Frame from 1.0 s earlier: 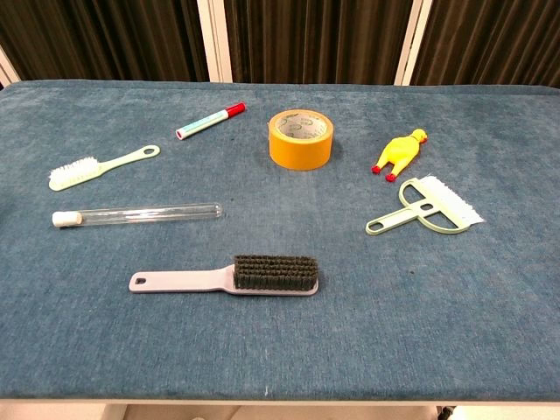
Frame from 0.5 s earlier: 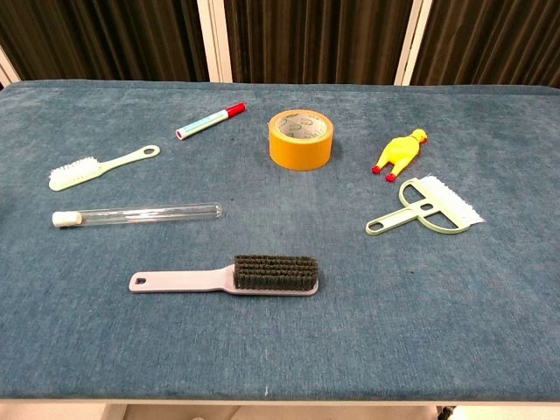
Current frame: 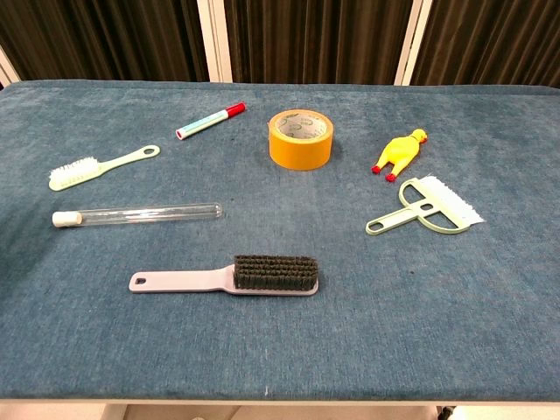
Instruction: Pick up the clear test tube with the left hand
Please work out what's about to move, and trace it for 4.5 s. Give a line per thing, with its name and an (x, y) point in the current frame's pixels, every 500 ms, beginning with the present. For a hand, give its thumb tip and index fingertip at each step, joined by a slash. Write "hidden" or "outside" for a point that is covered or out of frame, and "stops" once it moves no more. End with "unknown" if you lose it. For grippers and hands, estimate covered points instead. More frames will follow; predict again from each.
clear test tube with white stopper: (136, 214) (136, 214) (136, 214) (136, 214) (136, 214) (133, 210) (127, 197) (132, 164) (136, 96) (127, 54)
left robot hand: outside (92, 228)/(126, 174) (135, 233)/(161, 196) (149, 224)/(168, 199) (151, 222)/(164, 205) (147, 219)/(157, 205) (138, 205)/(147, 191) (138, 172)/(146, 156) (133, 95)/(145, 78) (121, 41)/(132, 25)

